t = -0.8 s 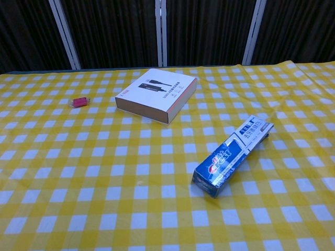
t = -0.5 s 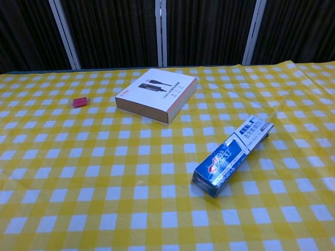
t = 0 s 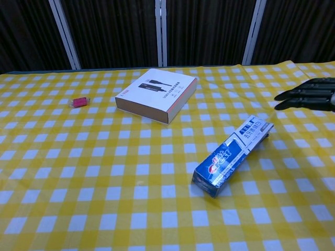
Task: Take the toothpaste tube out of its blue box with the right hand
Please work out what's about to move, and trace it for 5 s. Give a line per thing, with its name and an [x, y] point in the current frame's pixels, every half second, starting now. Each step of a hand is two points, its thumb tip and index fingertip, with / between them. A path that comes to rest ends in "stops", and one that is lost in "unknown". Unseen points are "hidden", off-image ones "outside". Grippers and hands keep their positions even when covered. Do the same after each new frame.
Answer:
blue Crest toothpaste box: [233, 155] [233, 155] [235, 154] [239, 140] [231, 71] [244, 45] [254, 31] [258, 20] [274, 0] [271, 65] [273, 137]
blue and white toothpaste tube: hidden hidden hidden hidden hidden hidden hidden [238, 97] [237, 94] [214, 99] [207, 102]
right robot hand: [334, 142]/[275, 108] [298, 163]/[236, 131] [264, 176]/[207, 147] [243, 153]/[214, 123] [228, 84]/[223, 40] [237, 42]/[239, 17] [245, 20]/[253, 6] [248, 24]/[258, 10] outside [281, 107]/[248, 68] [292, 121]/[247, 69]

